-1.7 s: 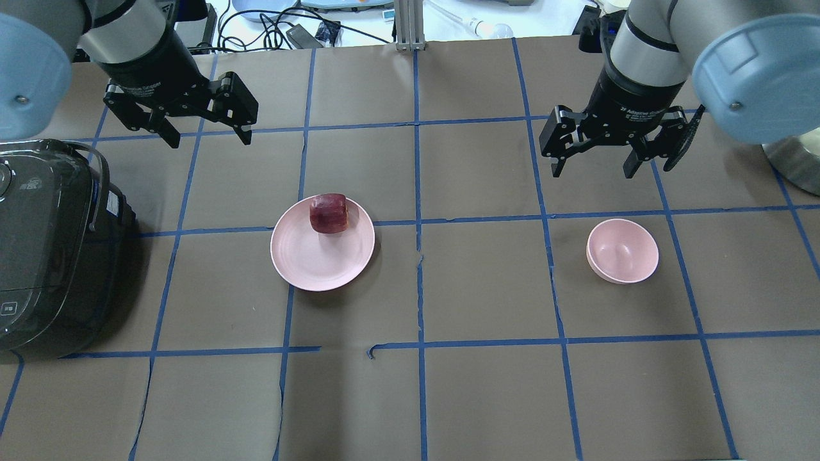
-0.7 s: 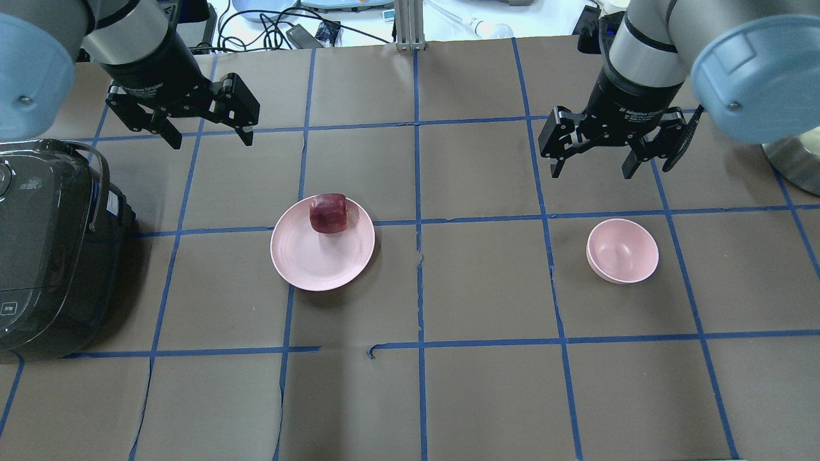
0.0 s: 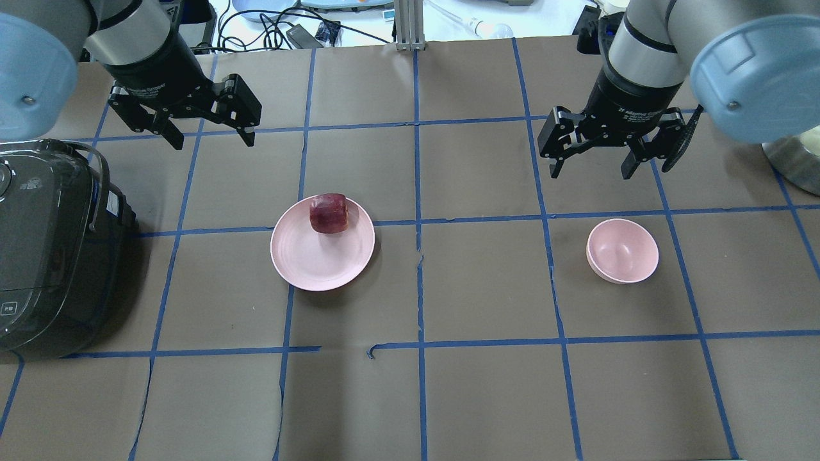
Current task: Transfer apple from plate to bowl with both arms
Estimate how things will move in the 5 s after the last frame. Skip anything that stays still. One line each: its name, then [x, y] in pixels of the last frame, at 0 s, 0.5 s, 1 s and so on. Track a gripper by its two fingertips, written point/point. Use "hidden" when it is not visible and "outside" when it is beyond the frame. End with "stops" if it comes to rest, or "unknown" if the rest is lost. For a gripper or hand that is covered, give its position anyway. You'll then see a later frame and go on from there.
red apple: [328, 213] [328, 213] [328, 213] [328, 213] [328, 213] [328, 213] [328, 213] [328, 213] [327, 213] [321, 206] [302, 193]
small pink bowl: [623, 251] [623, 251] [623, 251] [623, 251] [623, 251] [623, 251] [623, 251] [623, 251] [623, 251] [620, 246] [561, 240]
robot's left gripper: [185, 145]/[250, 141] [185, 146]/[250, 142] [182, 145]/[247, 142] [186, 146]/[251, 143] [225, 159]/[283, 154] [275, 182]/[326, 177] [295, 200]/[341, 196] [305, 210]/[349, 207] [309, 220]/[349, 218] [308, 209]/[342, 210] [291, 194]/[326, 196]
robot's right gripper: [556, 173]/[621, 174] [556, 172]/[622, 173] [556, 172]/[622, 174] [556, 172]/[622, 174] [558, 171]/[624, 173] [579, 163]/[643, 165] [650, 191]/[703, 192] [636, 229]/[682, 230] [629, 248]/[668, 249] [643, 249]/[647, 249] [594, 243]/[595, 244]

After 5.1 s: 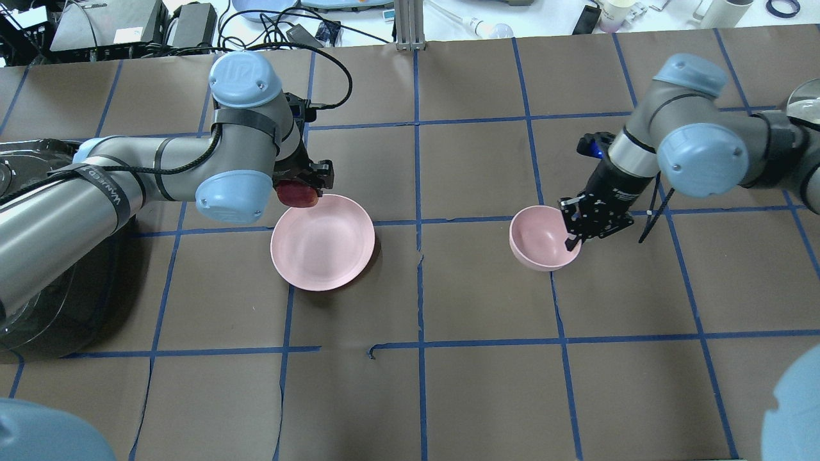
red apple: [297, 190] [286, 184] [314, 193] [348, 204] [416, 229] [474, 239] [499, 253] hidden [496, 269] stops
small pink bowl: [545, 238] [501, 259] stops
robot's left gripper: [284, 191]/[320, 193] [271, 185]/[308, 187] [294, 185]/[333, 187] [322, 197]/[362, 199] [397, 229]/[439, 225] [454, 242]/[494, 236] [474, 253]/[513, 247] [477, 262]/[514, 257] [473, 262]/[519, 256] [457, 231]/[509, 226] [350, 186]/[407, 183]
robot's right gripper: [572, 247]/[574, 247] [523, 266]/[525, 266] [519, 260]/[528, 260] [536, 211]/[582, 211] [609, 161]/[665, 162] [626, 149]/[684, 150] [626, 150]/[683, 151] [626, 149]/[683, 151] [627, 146]/[684, 147] [627, 145]/[685, 147] [633, 136]/[693, 137]

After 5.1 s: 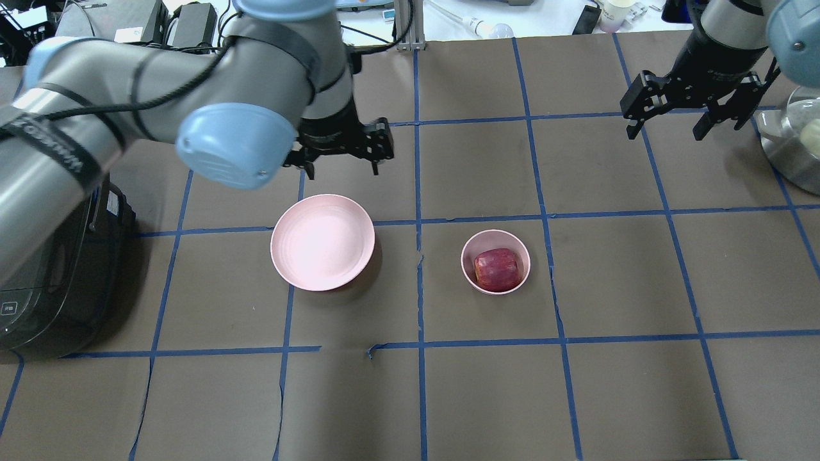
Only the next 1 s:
robot's left gripper: [318, 176]/[376, 171] [203, 149]/[266, 142] [181, 145]/[245, 141]
robot's right gripper: [632, 135]/[693, 136] [603, 135]/[667, 134] [588, 133]/[654, 130]

